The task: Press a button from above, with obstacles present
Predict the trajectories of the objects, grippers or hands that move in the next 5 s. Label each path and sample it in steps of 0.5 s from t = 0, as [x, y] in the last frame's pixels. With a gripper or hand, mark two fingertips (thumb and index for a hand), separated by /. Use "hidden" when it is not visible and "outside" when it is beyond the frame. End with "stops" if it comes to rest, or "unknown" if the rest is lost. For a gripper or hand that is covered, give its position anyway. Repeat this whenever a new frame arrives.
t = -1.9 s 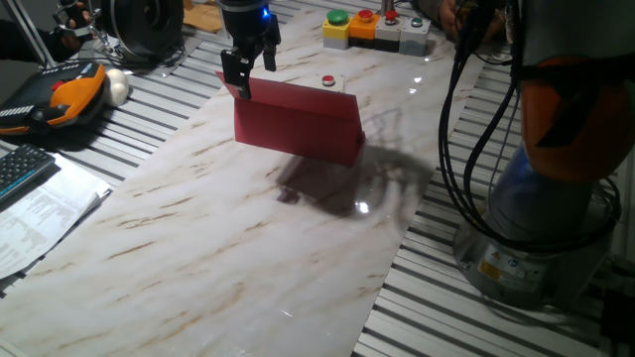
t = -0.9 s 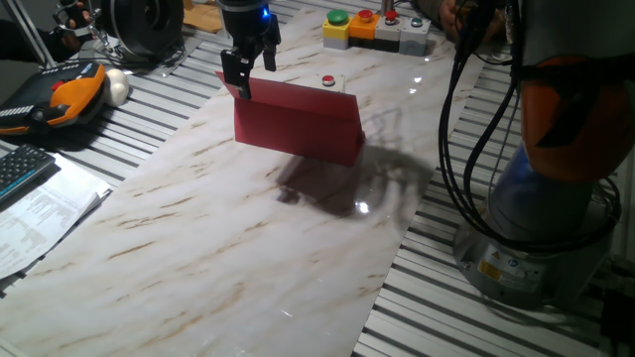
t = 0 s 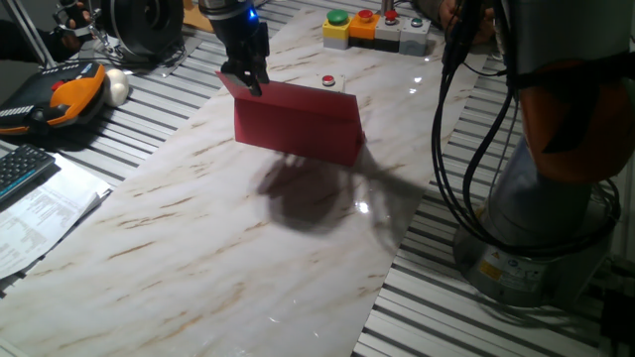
human hand on the right: [458, 27]/[456, 40] [458, 27]/[456, 40] [458, 27]/[456, 40] [458, 27]/[456, 40] [459, 27]/[459, 40] [459, 29]/[459, 42] [458, 30]/[459, 43] [457, 30]/[459, 44] [455, 32]/[457, 46] [451, 35]/[449, 51] [413, 51]/[412, 65]
human hand on the left: [72, 24]/[87, 15] [72, 24]/[87, 15] [72, 24]/[87, 15] [71, 24]/[86, 15] [54, 13]/[69, 6] [44, 8]/[57, 2] [42, 7]/[55, 2] outside outside outside outside
gripper: [257, 90]/[264, 79] [261, 85]/[261, 85] [261, 85]/[261, 85] [261, 85]/[261, 85] [260, 85]/[260, 85] [260, 85]/[260, 85] [260, 84]/[260, 84] [259, 62]/[262, 59] [270, 40]/[273, 37] [288, 39]/[290, 36] [304, 45]/[305, 43]

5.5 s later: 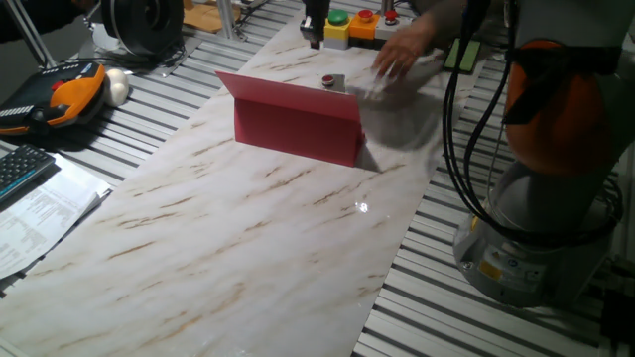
white box with red push button: [328, 88] [316, 87] [309, 86] [306, 85] stops
human hand on the right: [375, 67]/[376, 79] [338, 85]/[339, 96] [337, 87]/[336, 98] [325, 78]/[326, 90] [324, 86]/[328, 96] [357, 69]/[362, 81] [425, 18]/[423, 26] [431, 19]/[429, 31] [437, 20]/[435, 35] stops
human hand on the left: [76, 4]/[91, 3] [77, 3]/[91, 2] [55, 5]/[66, 3] [39, 8]/[51, 6] [38, 18]/[51, 13] [46, 20]/[63, 15] [47, 23]/[62, 18] outside outside outside outside
gripper: [318, 43]/[322, 35] [324, 36]/[328, 29] [323, 36]/[329, 28] [302, 43]/[312, 30] [300, 53]/[309, 41] [300, 65]/[308, 53] [301, 72]/[310, 61] stops

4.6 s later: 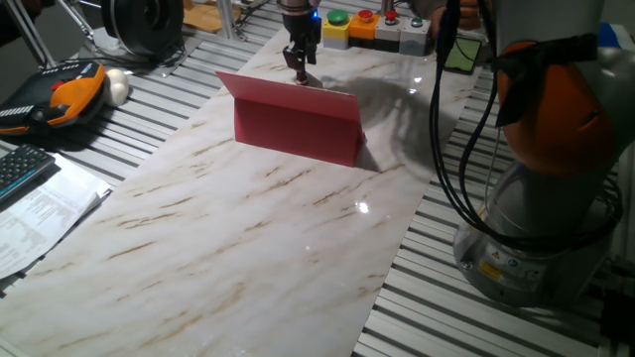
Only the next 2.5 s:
human hand on the right: [437, 20]/[435, 35] [437, 20]/[435, 35] [437, 20]/[435, 35] [438, 20]/[436, 36] [446, 26]/[443, 44] [450, 27]/[446, 46]
gripper: [302, 74]/[312, 61] [303, 75]/[313, 63] [303, 78]/[313, 66] [306, 65]/[316, 53] [315, 57]/[318, 53] [324, 53]/[324, 53]

